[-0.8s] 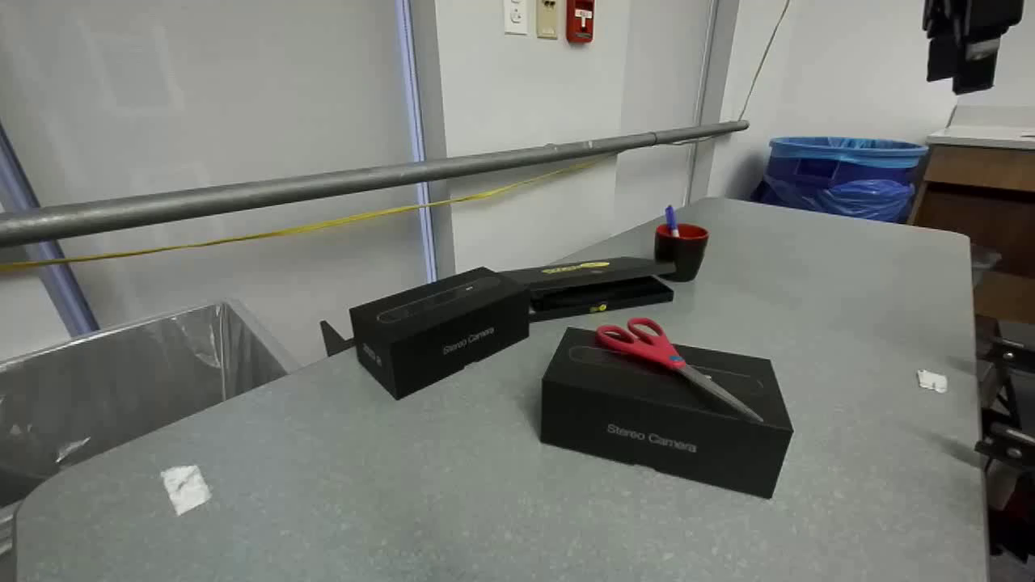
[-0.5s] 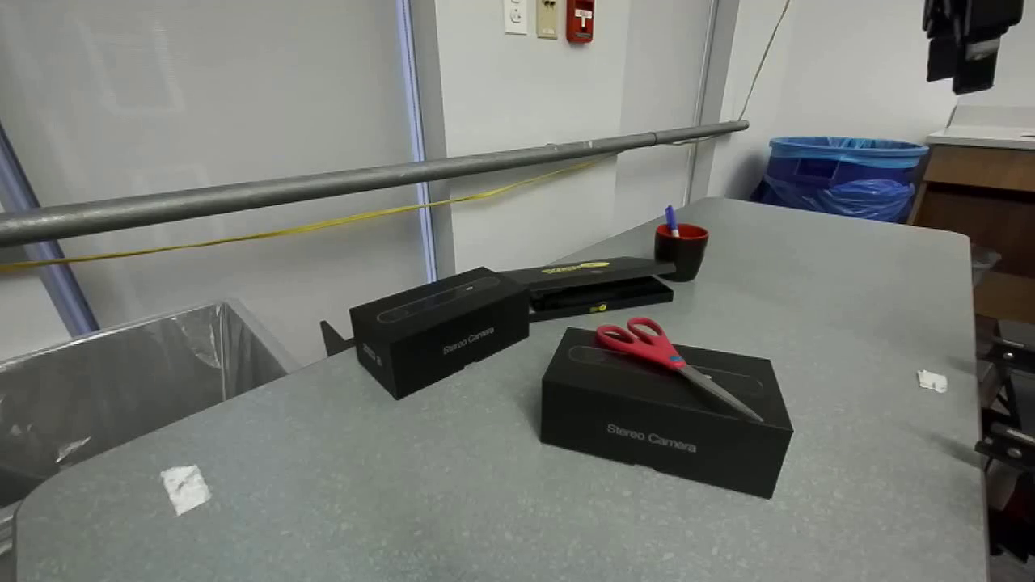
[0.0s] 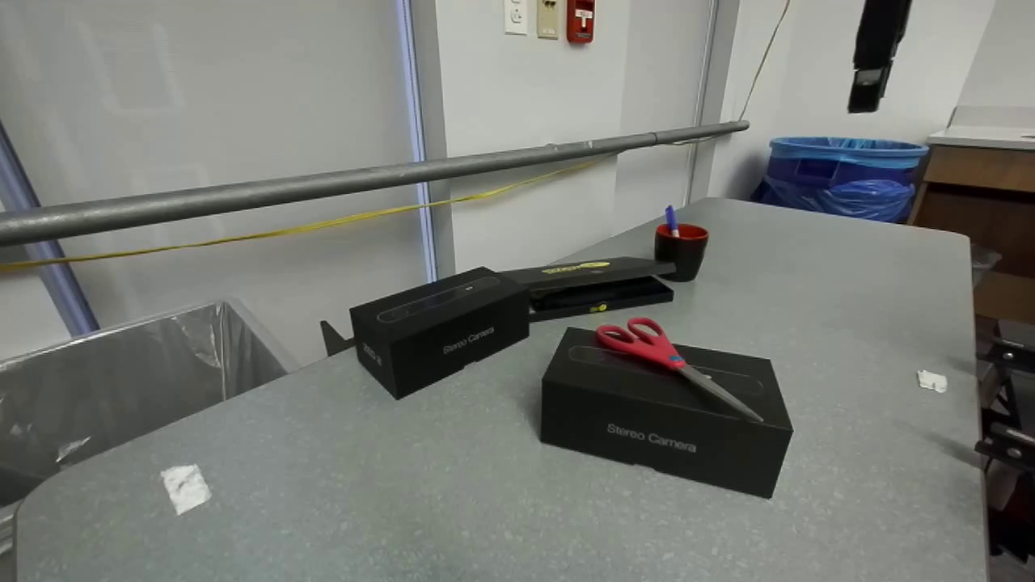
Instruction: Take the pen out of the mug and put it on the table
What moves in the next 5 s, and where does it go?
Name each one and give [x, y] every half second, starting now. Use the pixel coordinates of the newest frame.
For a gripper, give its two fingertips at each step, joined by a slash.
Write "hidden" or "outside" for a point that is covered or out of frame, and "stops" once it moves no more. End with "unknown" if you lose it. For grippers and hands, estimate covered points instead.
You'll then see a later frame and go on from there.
gripper: [871, 94]/[865, 107] [816, 128]/[788, 141] [812, 127]/[785, 141] [753, 155]/[715, 166] [724, 172]/[683, 181] [723, 175]/[681, 184] [708, 189]/[664, 197] [703, 198]/[658, 207] [691, 206]/[657, 213] [674, 211]/[666, 212] [672, 205]/[666, 206]

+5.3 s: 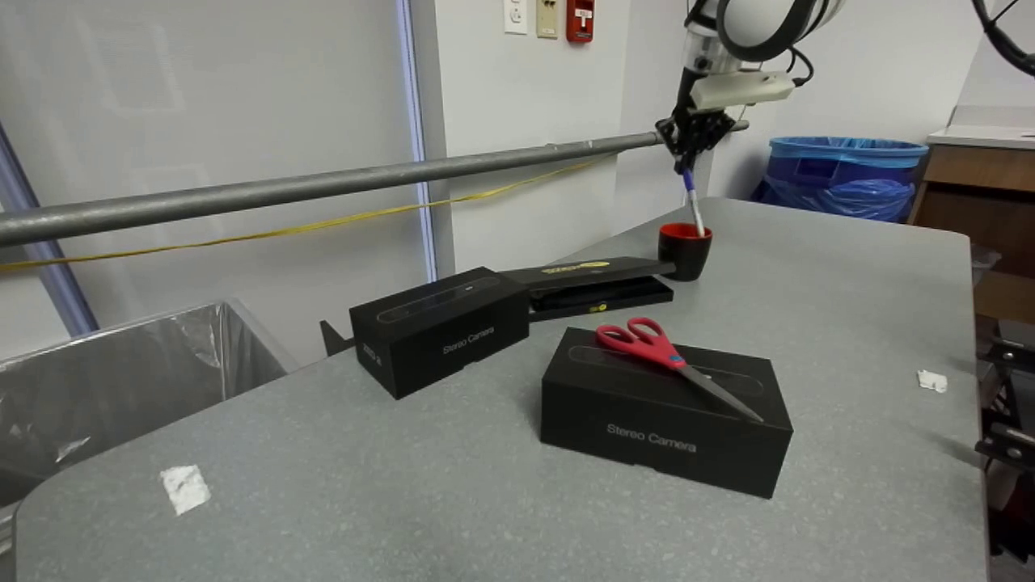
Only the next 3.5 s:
white marker pen with blue cap: [694, 204] [743, 224] [784, 248] [773, 285] [770, 293] [755, 288] [730, 301] [726, 297]
gripper: [685, 170]/[680, 171] [730, 132]/[725, 133] [745, 223]/[741, 226] [723, 260]/[720, 264] [717, 278]/[716, 282] [706, 277]/[707, 281] [692, 269]/[694, 285] [689, 253]/[693, 288]

